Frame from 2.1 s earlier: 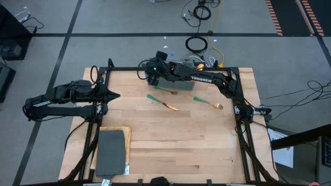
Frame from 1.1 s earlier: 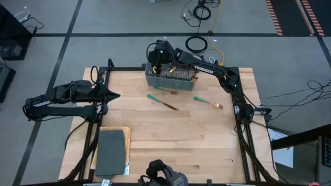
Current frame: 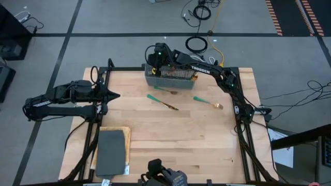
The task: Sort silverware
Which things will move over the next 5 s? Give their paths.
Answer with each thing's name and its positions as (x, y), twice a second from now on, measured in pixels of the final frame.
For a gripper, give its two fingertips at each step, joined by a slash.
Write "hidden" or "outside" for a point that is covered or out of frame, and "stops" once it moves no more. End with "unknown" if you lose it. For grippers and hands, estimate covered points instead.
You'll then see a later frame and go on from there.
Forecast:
gray cutlery basket: (171, 75) (172, 72) (172, 70) (173, 67) stops
green-handled gold knife: (167, 71) hidden hidden hidden hidden hidden (130, 85) (130, 85) (131, 85) (132, 78) (136, 70)
robot's left gripper: (120, 95)/(120, 96) (120, 95)/(120, 96) (120, 95)/(120, 96) (123, 91)/(124, 91) (133, 85)/(135, 89) (142, 83)/(144, 90) (144, 83)/(146, 90) (146, 85)/(147, 89) (147, 87)/(147, 87) (142, 77)/(142, 77) (132, 68)/(132, 68)
robot's right gripper: (150, 60)/(150, 59) (149, 60)/(149, 60) (142, 61)/(142, 61) (138, 63)/(138, 63) (137, 70)/(137, 70) (133, 82)/(133, 82) (133, 84)/(133, 84) (133, 84)/(133, 84) (133, 86)/(133, 86) (135, 87)/(135, 82) (140, 89)/(139, 82)

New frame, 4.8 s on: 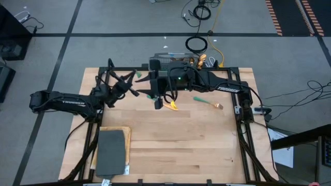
green-handled gold knife: (133, 72) (140, 66) (152, 58) (151, 56) (153, 58) (155, 61) (157, 64) (158, 64) stops
robot's left gripper: (136, 71)/(136, 71) (131, 62)/(131, 62) (139, 54)/(139, 54) (141, 50)/(141, 50) (143, 49)/(143, 49) (148, 52)/(148, 52) (151, 54)/(151, 54) (151, 54)/(150, 54) (150, 46)/(149, 46) (126, 47)/(129, 48) (134, 91)/(135, 94)
robot's right gripper: (136, 89)/(136, 81) (152, 75)/(153, 68) (177, 64)/(181, 57) (191, 72)/(194, 66) (190, 78)/(194, 71) (189, 80)/(192, 73) (189, 81)/(191, 74) (187, 86)/(189, 78) (187, 82)/(190, 73) (180, 87)/(181, 80) (165, 98)/(166, 91)

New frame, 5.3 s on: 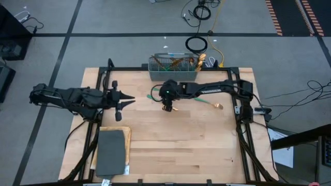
green-handled gold knife: (162, 102) (162, 102) (162, 102) (162, 101) (162, 96) stops
robot's left gripper: (135, 97)/(135, 100) (135, 98)/(136, 101) (136, 99)/(136, 102) (136, 99)/(136, 102) (134, 94)/(134, 97) (129, 88)/(130, 90) (127, 90)/(129, 93) (127, 91)/(128, 93) (127, 87)/(129, 88) (137, 86)/(137, 86) (152, 87)/(152, 87)
robot's right gripper: (161, 100)/(162, 94) (168, 109)/(169, 104) (171, 109)/(172, 106) (171, 109)/(171, 109) (164, 104)/(164, 103) (162, 91)/(161, 86) (166, 95)/(164, 91) (163, 87)/(161, 84) (165, 98)/(165, 98) (168, 96)/(168, 96) (170, 100)/(170, 100)

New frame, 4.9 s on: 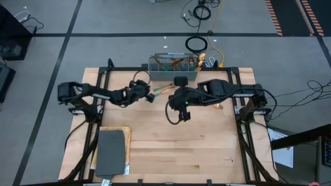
green-handled gold knife: (161, 94) (159, 94) (162, 104) hidden (173, 127) (173, 127) (173, 127) (173, 125) stops
robot's left gripper: (149, 86)/(149, 86) (156, 92)/(156, 92) (159, 102)/(159, 102) (166, 122)/(166, 122) (161, 123)/(161, 124) (158, 129)/(158, 130) (156, 126)/(156, 129) (151, 125)/(151, 127) (149, 122)/(149, 124) (142, 115)/(143, 118) (140, 116)/(140, 119)
robot's right gripper: (170, 98)/(170, 98) (170, 106)/(170, 106) (170, 113)/(170, 113) (173, 105)/(173, 105) (187, 120)/(186, 116) (177, 125)/(174, 119) (175, 127)/(172, 122) (175, 124)/(174, 123) (174, 123)/(174, 123) (171, 115)/(171, 115) (170, 126)/(169, 120)

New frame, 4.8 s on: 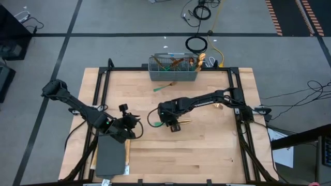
green-handled gold knife: (173, 123) (173, 123) (173, 124) hidden hidden hidden (180, 59) (177, 62) (174, 65) stops
robot's left gripper: (140, 116)/(140, 118) (140, 116)/(140, 119) (137, 116)/(137, 118) (136, 117)/(137, 120) (136, 117)/(137, 119) (136, 116)/(137, 118) (136, 114)/(137, 117) (136, 114)/(137, 116) (136, 113)/(137, 115) stops
robot's right gripper: (168, 122)/(167, 118) (170, 125)/(169, 119) (174, 125)/(174, 124) (171, 123)/(171, 123) (167, 109)/(167, 109) (176, 79)/(176, 79) (177, 58)/(177, 58) (176, 61)/(176, 61) (177, 65)/(174, 63) (175, 66)/(172, 61) (178, 96)/(178, 91)

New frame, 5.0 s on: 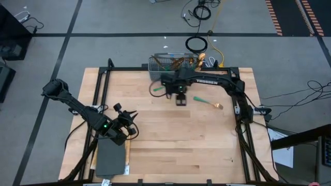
large green-handled fork: (208, 102) (208, 102) (208, 102) (208, 101) (204, 88) (199, 68) (195, 60) (192, 63) (189, 64) (186, 63) (186, 65)
robot's right gripper: (178, 96)/(178, 91) (198, 102)/(199, 97) (211, 108)/(213, 103) (211, 104)/(211, 104) (207, 94)/(207, 94) (198, 59)/(198, 59) (198, 57)/(198, 57) (195, 60)/(195, 60) (193, 63)/(190, 61) (192, 58)/(188, 54) (184, 63)/(182, 59)

